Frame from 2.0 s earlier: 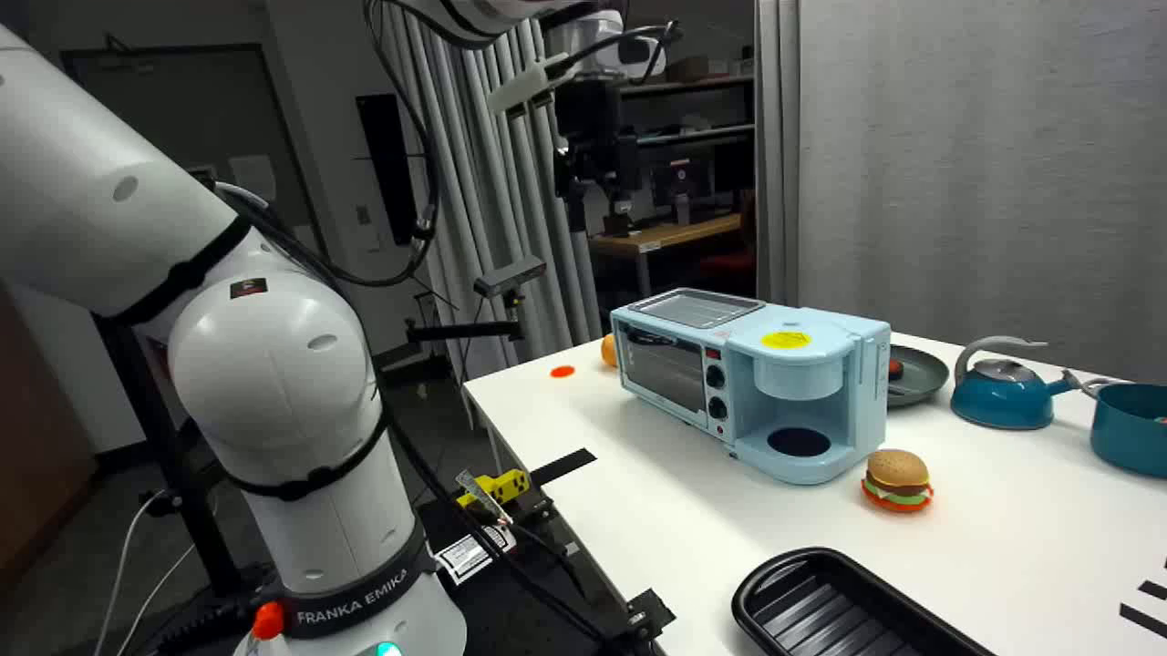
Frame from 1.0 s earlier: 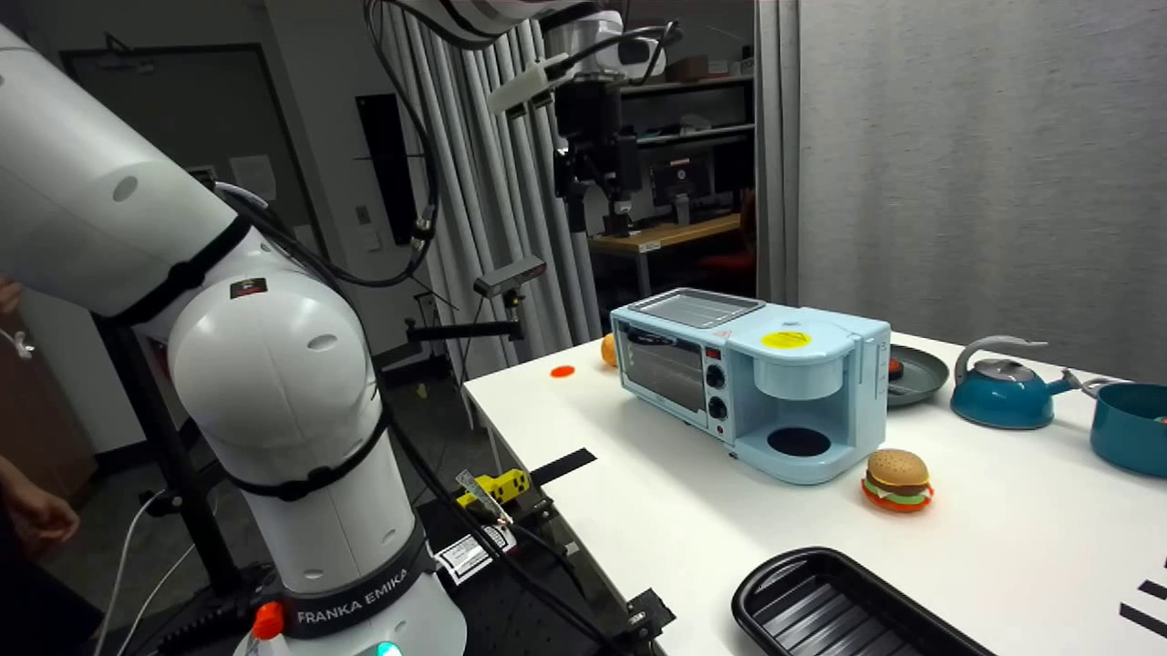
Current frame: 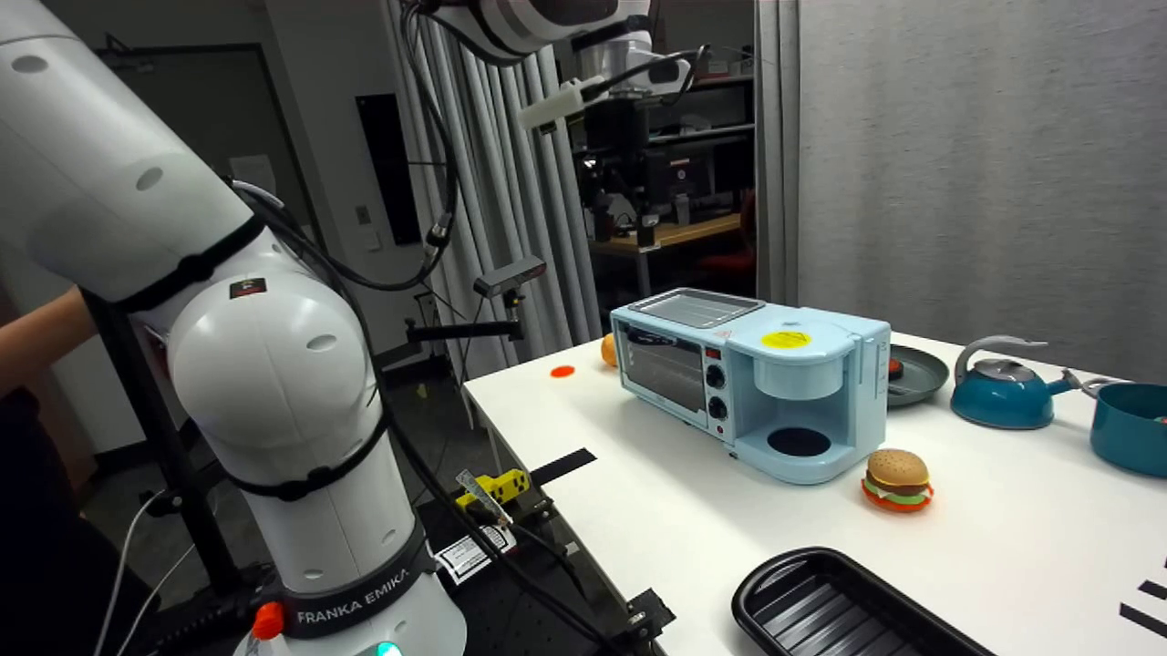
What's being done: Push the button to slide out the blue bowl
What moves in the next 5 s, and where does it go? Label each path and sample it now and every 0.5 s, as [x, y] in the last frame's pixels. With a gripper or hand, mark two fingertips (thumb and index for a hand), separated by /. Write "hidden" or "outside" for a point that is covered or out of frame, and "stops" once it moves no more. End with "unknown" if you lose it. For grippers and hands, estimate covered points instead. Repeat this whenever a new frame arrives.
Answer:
white VR controller: hidden hidden hidden hidden [73, 284] [26, 297] [63, 302] [90, 312] [107, 323] [109, 335] [119, 343]
human hand on the right: [155, 261]/[192, 273] [172, 282]/[207, 295] [189, 303]/[223, 317] [190, 316]/[223, 327] [95, 276]/[152, 273] [32, 273]/[82, 293] [71, 301]/[130, 295] [105, 303]/[156, 306] [125, 309]/[170, 318] [128, 320]/[173, 329] [136, 324]/[179, 341]
human hand on the left: outside outside outside outside [120, 503]/[111, 518] [129, 505]/[118, 525] [116, 508]/[109, 530] [114, 508]/[105, 529] [107, 508]/[97, 526] [101, 508]/[90, 525] [95, 507]/[84, 525]
gripper: [647, 244]/[607, 241] [688, 243]/[645, 240] [735, 245]/[689, 242] [772, 254]/[722, 250] [781, 255]/[730, 251] [779, 257]/[728, 253] [783, 264]/[732, 261] [783, 274]/[758, 272] [783, 283]/[782, 283] [785, 296]/[785, 295] [784, 305]/[784, 305]

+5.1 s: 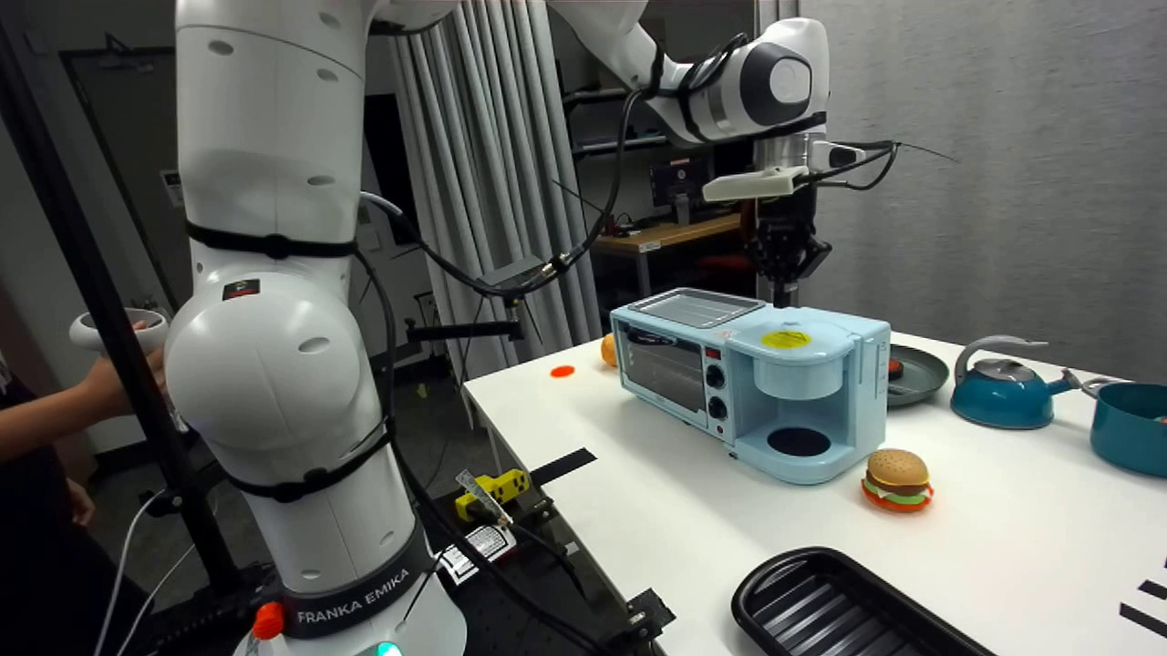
light blue bowl: [799, 372] [799, 372] [799, 372] [803, 374] [826, 388] stops
white VR controller: [122, 344] [135, 353] [130, 366] [115, 405] [106, 487] hidden hidden hidden hidden hidden hidden
human hand on the right: [139, 324]/[181, 344] [150, 334]/[190, 355] [144, 351]/[184, 372] [122, 396]/[165, 413] [129, 472]/[162, 481] outside outside outside outside outside outside
human hand on the left: [93, 507]/[82, 525] [92, 505]/[81, 525] [92, 502]/[82, 525] [84, 499]/[74, 523] [58, 525]/[40, 539] outside outside outside outside outside outside
gripper: [784, 306]/[784, 306] [793, 310]/[792, 310] [793, 320]/[793, 320] [794, 320]/[793, 320] [794, 322]/[793, 322] [792, 322]/[791, 322] [759, 327]/[759, 327] [711, 321]/[711, 321] [698, 275]/[691, 276] [700, 235]/[665, 242] [714, 225]/[665, 237]

